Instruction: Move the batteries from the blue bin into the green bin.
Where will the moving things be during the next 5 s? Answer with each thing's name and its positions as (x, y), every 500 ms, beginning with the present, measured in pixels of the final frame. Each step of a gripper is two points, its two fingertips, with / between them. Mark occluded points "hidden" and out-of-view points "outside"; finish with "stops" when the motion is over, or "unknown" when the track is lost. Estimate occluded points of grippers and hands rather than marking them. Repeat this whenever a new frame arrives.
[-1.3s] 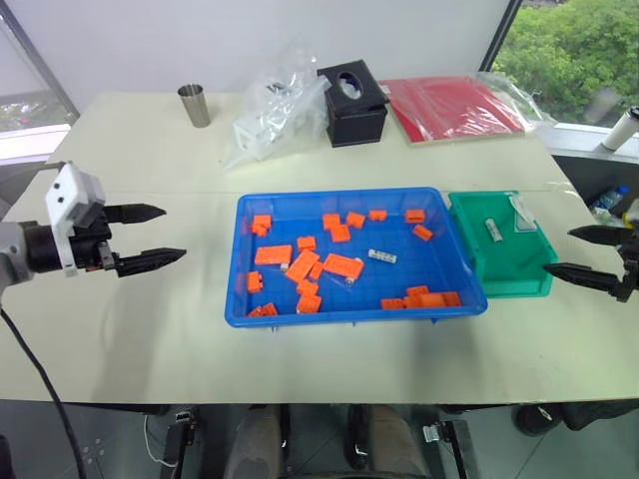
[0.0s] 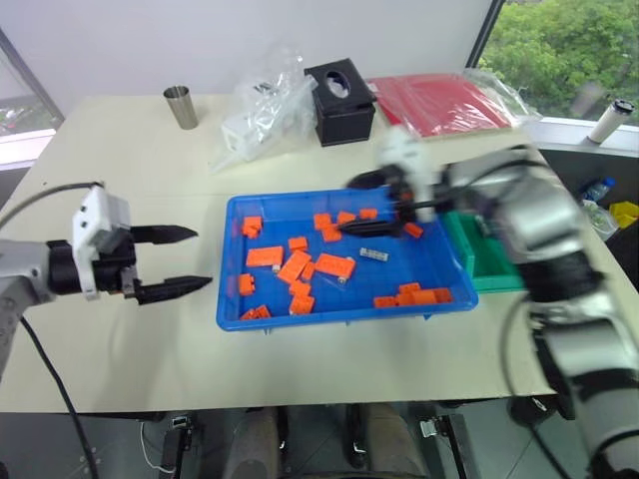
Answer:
silver battery: (282, 263) (282, 263) (280, 263) (280, 263) (280, 257) (278, 261) (278, 261) (325, 218) (430, 208) (481, 243) hidden
long orange brick: (297, 265) (297, 265) (297, 265) (297, 265) (297, 265) (299, 267) (309, 263) stops
left gripper: (199, 234)/(214, 279) (218, 243)/(231, 292) (219, 234)/(234, 282) (219, 223)/(235, 270) (227, 228)/(242, 276) (230, 233)/(244, 281) (231, 227)/(245, 276) (240, 228)/(253, 276) (254, 225)/(265, 273) (259, 220)/(269, 269) (262, 220)/(271, 270)
right gripper: (345, 185)/(336, 229) (287, 224)/(277, 258) (274, 235)/(267, 256) (271, 237)/(266, 252) (283, 238)/(274, 264) (279, 249)/(270, 270) (280, 255)/(276, 267) (327, 212)/(322, 222) (431, 203)/(424, 213) (442, 201)/(426, 225) (362, 233)/(343, 264)

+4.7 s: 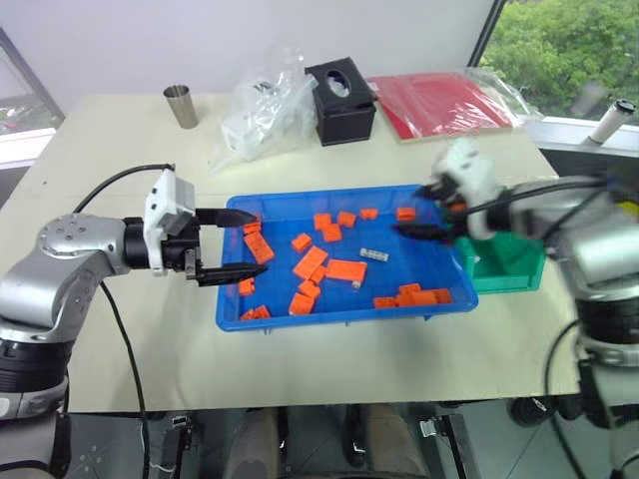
silver battery: (359, 277) (359, 277) hidden (375, 281) (373, 283) (370, 286) (373, 287) (403, 238) hidden hidden hidden
long orange brick: (347, 270) (347, 270) (335, 267) (274, 250) stops
left gripper: (259, 219)/(269, 267) (263, 220)/(272, 270) (263, 218)/(273, 268) (267, 213)/(275, 263) (270, 214)/(278, 265) (275, 216)/(283, 267) (277, 215)/(284, 267) (281, 210)/(289, 261) (282, 211)/(290, 261) (283, 214)/(290, 264) (282, 219)/(289, 271)
right gripper: (413, 193)/(392, 229) (346, 249)/(328, 277) (336, 255)/(322, 279) (272, 238)/(260, 262) (304, 247)/(293, 269) (342, 264)/(333, 277) (369, 269)/(361, 275) (399, 219)/(391, 223) (430, 204)/(422, 213) (395, 224)/(386, 240) (385, 244)/(376, 263)

